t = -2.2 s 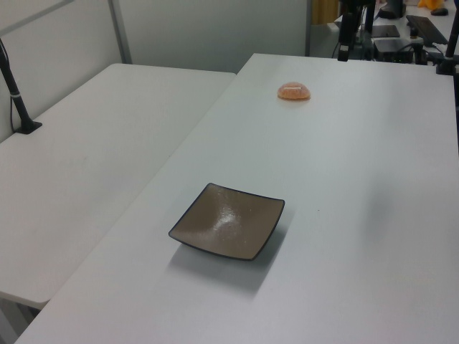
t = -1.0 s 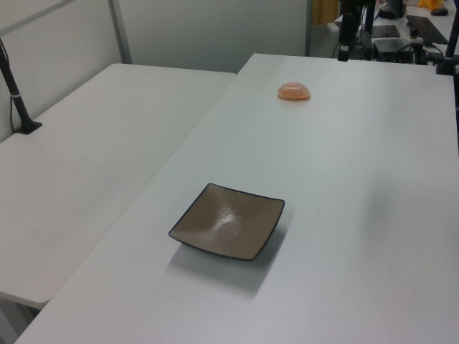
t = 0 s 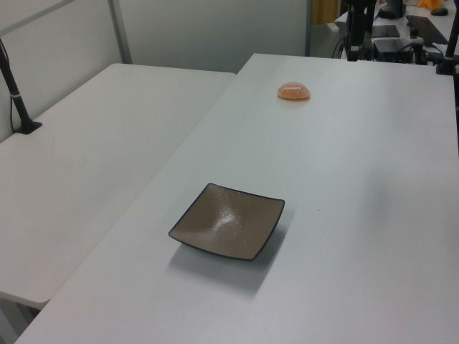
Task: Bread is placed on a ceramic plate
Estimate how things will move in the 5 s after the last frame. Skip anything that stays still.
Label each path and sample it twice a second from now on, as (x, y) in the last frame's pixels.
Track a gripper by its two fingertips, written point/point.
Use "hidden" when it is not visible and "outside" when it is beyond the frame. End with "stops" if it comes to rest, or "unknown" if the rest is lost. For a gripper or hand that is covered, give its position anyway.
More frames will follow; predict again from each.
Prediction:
oval bread roll: (294, 91) (294, 91) (294, 91) (294, 91) (294, 91) (294, 91) (294, 91) (294, 91) (294, 91) (293, 84) (294, 70)
gripper: (349, 49)/(351, 61) (355, 46)/(359, 56) (344, 39)/(343, 51) (326, 37)/(319, 50) (310, 54)/(301, 67) (302, 68)/(293, 82) (301, 78)/(292, 92) (300, 83)/(291, 97) (296, 89)/(292, 95) (293, 85)/(291, 88) (291, 68)/(289, 71)

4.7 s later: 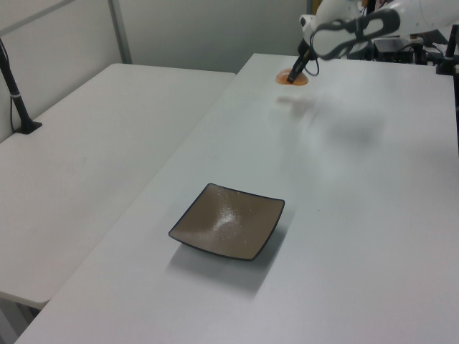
oval bread roll: (292, 77) (296, 64) (314, 58) (309, 75) (291, 105) (264, 153) (244, 195) (235, 216) (234, 222) stops
gripper: (293, 77)/(291, 81) (294, 64)/(292, 67) (315, 60)/(314, 62) (315, 72)/(314, 74) (288, 106)/(287, 108) (261, 156)/(258, 159) (243, 195)/(240, 200) (235, 215)/(230, 222) (238, 205)/(225, 226) (234, 173)/(217, 193) (262, 108)/(239, 122)

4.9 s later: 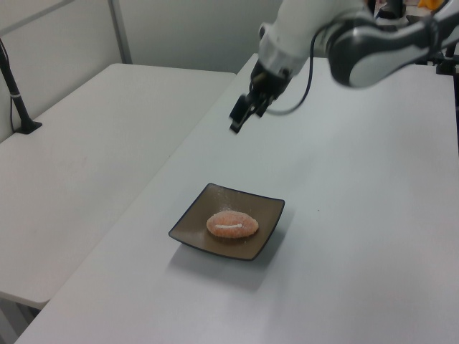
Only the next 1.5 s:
gripper: (256, 116)/(234, 131) (310, 77)/(284, 89) (346, 56)/(324, 67) (351, 49)/(341, 62)

